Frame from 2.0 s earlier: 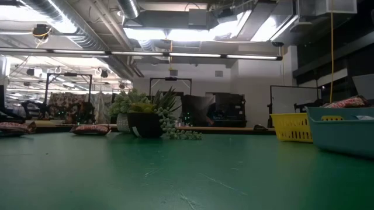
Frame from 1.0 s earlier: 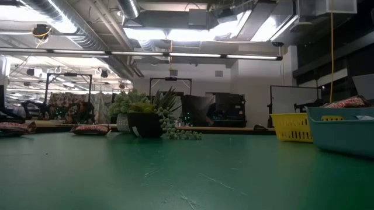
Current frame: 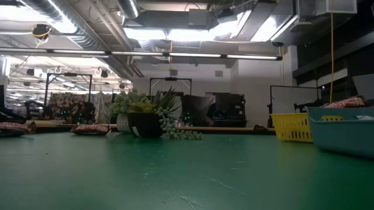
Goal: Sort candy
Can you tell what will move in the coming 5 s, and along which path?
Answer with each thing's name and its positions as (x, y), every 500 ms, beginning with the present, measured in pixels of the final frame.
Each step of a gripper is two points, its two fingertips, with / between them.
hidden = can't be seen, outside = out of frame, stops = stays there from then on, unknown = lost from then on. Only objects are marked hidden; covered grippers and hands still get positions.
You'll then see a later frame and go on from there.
robot's right gripper: outside outside outside outside outside outside outside outside/(373, 63) outside/(370, 61) outside/(370, 60) outside/(359, 60)

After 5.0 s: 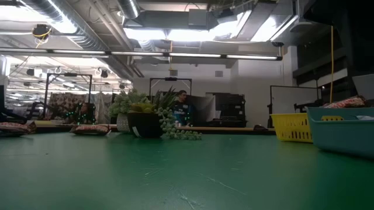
red Skittles bag: hidden hidden hidden (140, 65) (184, 34) (183, 35) (183, 41) (209, 65) hidden hidden hidden
robot's left gripper: outside outside (16, 135)/(16, 135) (181, 54)/(181, 54) (204, 28)/(204, 28) (204, 29)/(204, 29) (202, 32)/(202, 30) (201, 86)/(204, 71) (202, 83)/(205, 68) (198, 92)/(202, 79) (199, 97)/(202, 85)
robot's right gripper: outside/(359, 60) outside/(301, 51) (325, 20)/(267, 45) (253, 17)/(216, 29) (229, 16)/(205, 19) (212, 18)/(206, 18) (204, 19)/(203, 19) (246, 17)/(245, 17) outside outside outside

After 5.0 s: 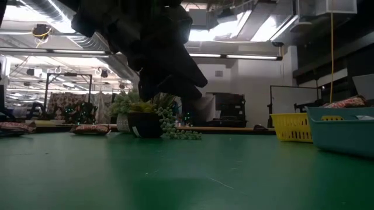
brown candy bag: (91, 130) (91, 130) (91, 130) (91, 130) (91, 130) (92, 130) (92, 130) (95, 129) (122, 86) (148, 43) (167, 10)
robot's left gripper: (199, 97)/(202, 85) (180, 97)/(182, 89) (93, 100)/(91, 98) (103, 107)/(99, 113) (96, 116)/(94, 122) (97, 129)/(96, 136) (96, 133)/(96, 136) (99, 132)/(98, 134) (96, 128)/(94, 125) (143, 76)/(139, 65) (179, 8)/outside

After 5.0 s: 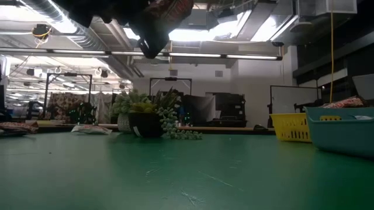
brown candy bag: (167, 10) (166, 5) (166, 3) (169, 3) (172, 3) (196, 18) (253, 54) (295, 76) (317, 97) (303, 109) (298, 111)
robot's left gripper: (179, 8)/outside outside outside outside outside (183, 20)/outside (186, 26)/outside (182, 36)/(171, 9) (182, 50)/(176, 28) (171, 64)/(166, 48) (109, 78)/(105, 75)
robot's right gripper: outside outside outside outside outside outside (291, 43)/(286, 43) (298, 59)/(295, 58) (317, 84)/(314, 83) (322, 87)/(313, 83) (323, 87)/(313, 83)

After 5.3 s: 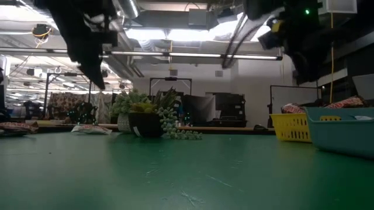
white and green candy packet: (91, 130) (91, 130) (91, 130) (91, 130) (92, 126) (89, 112) (99, 66) (118, 18) (119, 2) (123, 3) (145, 17)
robot's left gripper: (103, 87)/(104, 89) (98, 109)/(98, 114) (99, 128)/(98, 132) (96, 133)/(97, 135) (102, 129)/(104, 129) (102, 115)/(103, 106) (116, 87)/(114, 72) (143, 5)/outside outside outside (157, 15)/outside
robot's right gripper: (315, 81)/(306, 78) (280, 44)/(276, 51) outside/(268, 16) outside outside outside outside outside outside outside outside

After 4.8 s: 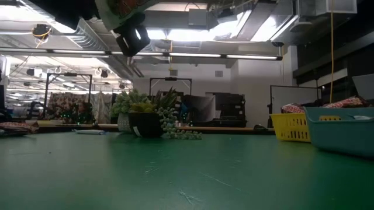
white and green candy packet: (126, 5) (184, 42) (268, 75) (282, 70) (302, 90) (291, 105) (290, 110) stops
brown candy bag with red lettering: (346, 104) (346, 104) (346, 104) (346, 104) (346, 104) (346, 103) (341, 109) stops
robot's left gripper: (157, 1)/outside (157, 40)/(147, 3) (156, 45)/(147, 9) (156, 47)/(147, 12) (155, 50)/(145, 16) (165, 58)/(159, 33) (151, 87)/(148, 73) (103, 105)/(102, 106) (98, 115)/(96, 120) (93, 129)/(91, 134) (92, 133)/(91, 135)
robot's right gripper: outside (182, 10)/(181, 10) (271, 68)/(270, 68) (281, 61)/(279, 60) (297, 77)/(296, 77) (303, 83)/(298, 82) (305, 83)/(298, 81) (312, 79)/(303, 77) (310, 77)/(299, 76) (301, 77)/(292, 76) (302, 76)/(293, 77)

